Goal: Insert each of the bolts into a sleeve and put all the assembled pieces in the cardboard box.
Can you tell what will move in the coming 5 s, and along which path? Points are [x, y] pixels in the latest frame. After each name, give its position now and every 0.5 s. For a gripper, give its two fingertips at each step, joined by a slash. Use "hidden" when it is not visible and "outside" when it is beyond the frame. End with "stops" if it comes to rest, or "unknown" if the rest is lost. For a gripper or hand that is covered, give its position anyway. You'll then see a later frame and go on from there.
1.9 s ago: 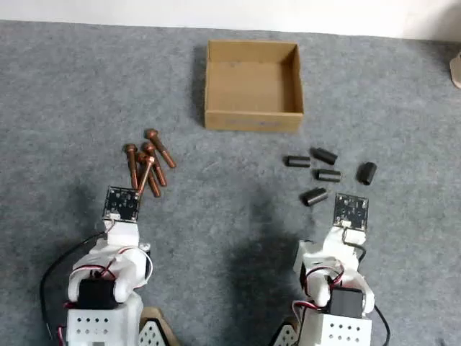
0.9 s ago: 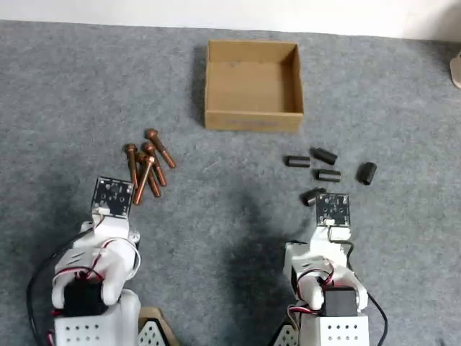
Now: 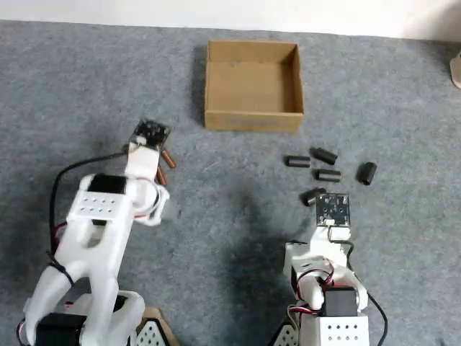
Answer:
copper bolt: hidden [143, 180] [138, 183] [130, 186] [122, 190] [120, 212] [121, 224] [123, 227] stops
copper bolt: [161, 149] [161, 149] [167, 147] [178, 144] [189, 141] stops
copper bolt: [155, 164] hidden hidden hidden [145, 154] stops
left gripper: [143, 202]/[152, 204] [142, 189]/[161, 195] [137, 181]/[160, 187] [129, 176]/[151, 179] [121, 171]/[143, 172] [119, 190]/[138, 190] [120, 203]/[133, 204] [122, 208]/[131, 209] stops
right gripper: [319, 243]/[312, 243] [319, 243]/[312, 243] [317, 241]/[308, 240] [314, 237]/[300, 235] [310, 233]/[293, 231] [320, 228]/[304, 223] [348, 221]/[329, 214] [372, 208]/[350, 200] [384, 191]/[363, 183] [384, 179]/[363, 173] [378, 176]/[359, 170]

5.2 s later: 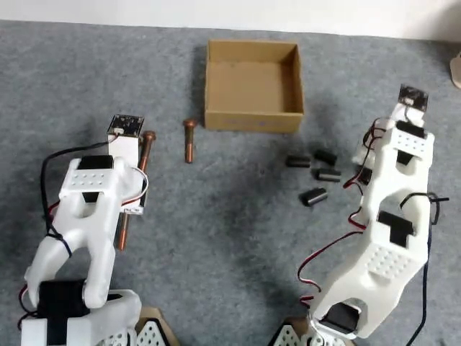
copper bolt: [125, 227] [129, 226] [137, 230] [140, 236] [143, 234] hidden hidden hidden hidden hidden [224, 162]
black sleeve: [367, 173] [365, 173] [369, 169] [374, 161] hidden hidden hidden [251, 193] [246, 195] [241, 197] [236, 198]
left gripper: [123, 211]/[131, 212] [128, 211]/[136, 212] [136, 213]/[144, 215] [137, 217]/[146, 218] [140, 214]/[149, 215] [153, 165]/[161, 162] [170, 148]/[179, 143] [189, 141]/[200, 137] [199, 140]/[211, 136] [209, 138]/[222, 136] [219, 137]/[233, 135]
right gripper: [376, 175]/[359, 169] [372, 175]/[358, 170] [377, 169]/[362, 165] [383, 168]/[367, 165] [385, 186]/[369, 184] [339, 198]/[323, 198] [290, 190]/[273, 192] [259, 187]/[243, 192] [254, 188]/[237, 194] [248, 188]/[232, 195] [242, 189]/[227, 196]

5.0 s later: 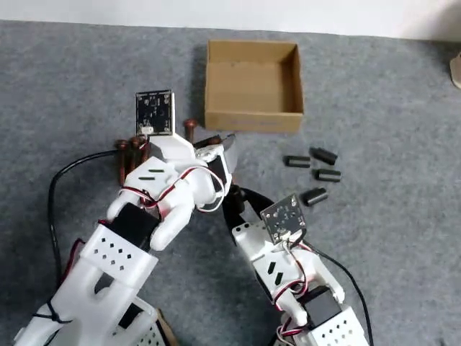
copper bolt: [224, 162] [224, 156] [224, 165] [228, 178] [237, 193] [246, 207] [254, 222] [271, 205] [277, 163] hidden hidden
black sleeve: [236, 198] [236, 198] [236, 199] [236, 200] [242, 207] [248, 215] [254, 223] [270, 204] hidden hidden hidden
left gripper: [219, 137]/[233, 135] [219, 130]/[234, 128] [218, 140]/[232, 137] [218, 153]/[233, 151] [200, 165]/[220, 166] [182, 177]/[206, 180] [164, 190]/[193, 194] [157, 204]/[186, 211] [146, 218]/[166, 219] [138, 223]/[150, 221] [136, 227]/[146, 224]
right gripper: [242, 189]/[227, 196] [242, 189]/[227, 196] [242, 189]/[227, 196] [241, 189]/[226, 197] [248, 197]/[232, 204] [254, 204]/[238, 211] [261, 212]/[244, 218] [277, 197]/[261, 202] [285, 156]/[269, 159] [290, 126]/[274, 128] [293, 115]/[278, 116]

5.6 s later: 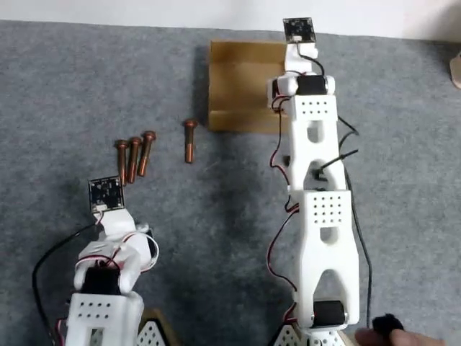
left gripper: [133, 231]/[140, 228] [131, 237]/[138, 236] [130, 241]/[136, 240] stops
right gripper: [297, 102]/[283, 102] [304, 104]/[288, 104] [308, 110]/[291, 116] [310, 127]/[299, 147] [310, 144]/[306, 170] [303, 146]/[300, 171] [297, 149]/[294, 172] [294, 153]/[290, 173] [297, 158]/[290, 173] [301, 160]/[292, 174] [301, 158]/[291, 172]

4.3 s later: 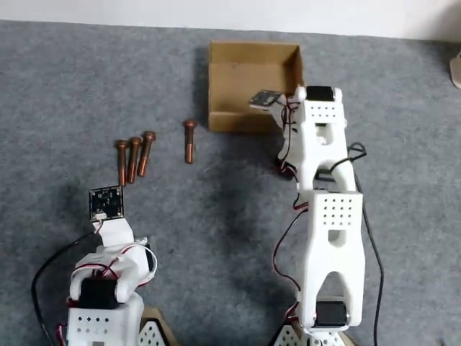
black sleeve: [295, 168] [295, 168] [294, 163] [288, 163] [282, 163] [277, 163] [282, 158] [287, 165] [286, 202] [280, 228] hidden
left gripper: [130, 241]/[136, 240] [130, 241]/[136, 240] [130, 241]/[136, 240] [130, 241]/[136, 240] [130, 241]/[136, 240] [130, 241]/[136, 240] [130, 239]/[137, 237] [130, 233]/[136, 232] [129, 229]/[135, 230] [118, 214]/[124, 217] [124, 216]/[131, 217]
right gripper: [301, 160]/[292, 174] [301, 160]/[292, 174] [300, 156]/[290, 169] [294, 156]/[285, 169] [289, 156]/[279, 169] [283, 156]/[274, 169] [289, 153]/[277, 161] [295, 163]/[280, 167] [294, 200]/[278, 203] [287, 224]/[272, 227] [285, 223]/[270, 226]

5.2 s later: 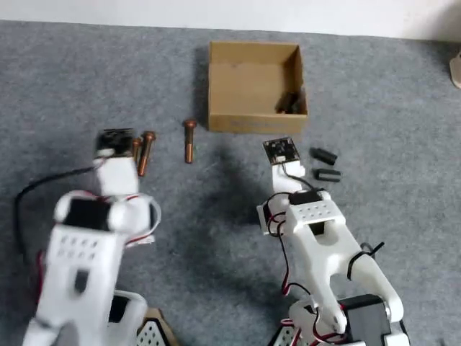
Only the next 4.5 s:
copper bolt: [189, 141] [189, 141] [189, 141] [189, 141] [189, 141] [185, 143] [176, 146] [172, 151] [167, 156] [177, 158]
black sleeve: hidden hidden hidden hidden hidden hidden hidden [270, 213] [269, 213] [252, 215]
left gripper: [128, 220]/[136, 220] [152, 188]/[161, 189] [161, 162]/[173, 163] [172, 148]/[188, 149] [176, 147]/[196, 148] [177, 143]/[194, 145] [173, 144]/[184, 146] [167, 149]/[177, 151] [163, 152]/[172, 153] [172, 154]/[182, 155]
right gripper: [285, 221]/[270, 225] [284, 220]/[269, 223] [284, 220]/[269, 224] [284, 221]/[268, 224] [282, 221]/[267, 225] [282, 221]/[267, 225] [282, 222]/[267, 226] [279, 214]/[263, 218] [276, 206]/[260, 211] [258, 208]/[243, 214]

